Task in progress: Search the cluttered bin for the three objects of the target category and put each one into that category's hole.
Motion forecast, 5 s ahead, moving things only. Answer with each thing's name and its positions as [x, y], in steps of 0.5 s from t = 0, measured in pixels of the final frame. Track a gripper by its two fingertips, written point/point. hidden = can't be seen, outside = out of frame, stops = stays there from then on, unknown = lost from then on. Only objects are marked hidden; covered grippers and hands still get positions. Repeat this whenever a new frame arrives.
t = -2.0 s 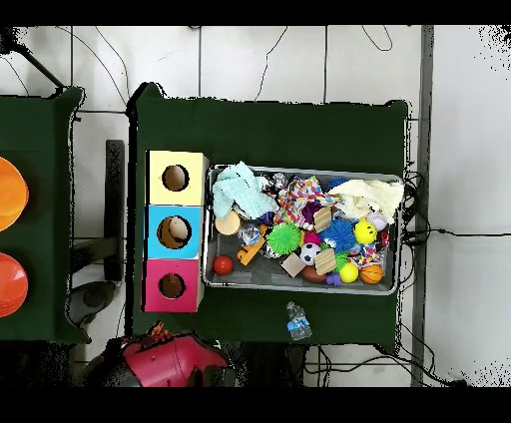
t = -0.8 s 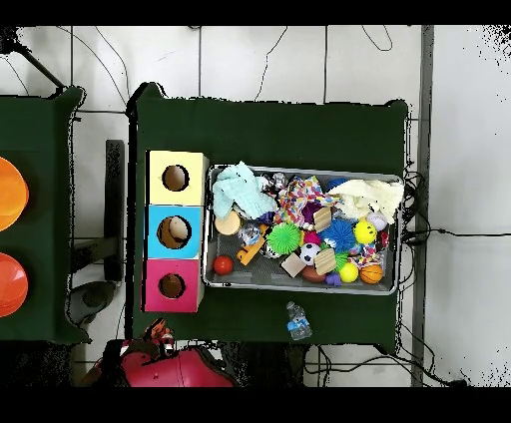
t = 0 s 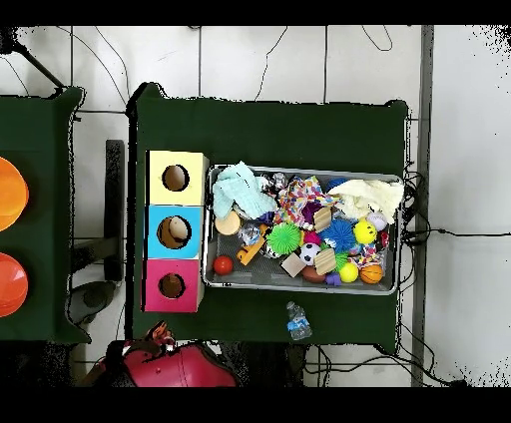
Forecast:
orange tiger plush keychain: [161, 333] [160, 335] [160, 335] [158, 332] [157, 325] [155, 317] [154, 311] [153, 308] [154, 306] [162, 298] [168, 295]
gripper: [160, 335]/[160, 335] [161, 337]/[161, 337] [161, 337]/[161, 337] [158, 333]/[158, 333] [153, 323]/[153, 323] [149, 312]/[149, 312] [146, 304]/[146, 304] [145, 302]/[145, 302] [146, 305]/[146, 305] [154, 299]/[154, 299] [166, 296]/[166, 296]

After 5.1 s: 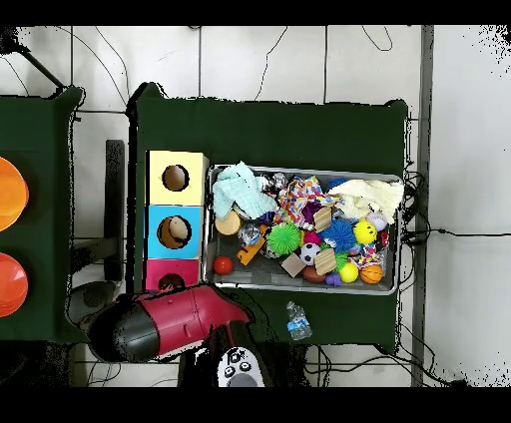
gripper: [166, 296]/[166, 296] [164, 296]/[165, 296] [163, 296]/[163, 296] [163, 296]/[163, 296] [163, 296]/[163, 296] [155, 294]/[172, 294] [153, 295]/[171, 294] [153, 296]/[171, 295] [153, 297]/[170, 296] [150, 306]/[167, 303] [147, 319]/[164, 316]

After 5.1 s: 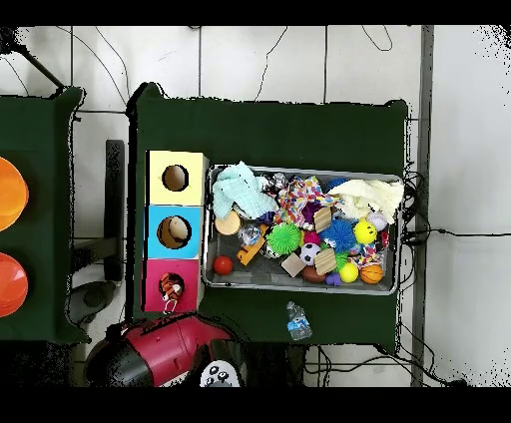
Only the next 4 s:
gripper: [147, 320]/[164, 317] [148, 329]/[165, 326] [149, 331]/[166, 328] [151, 328]/[168, 326] [151, 327]/[168, 324] [152, 328]/[169, 326] [154, 331]/[170, 329] stops

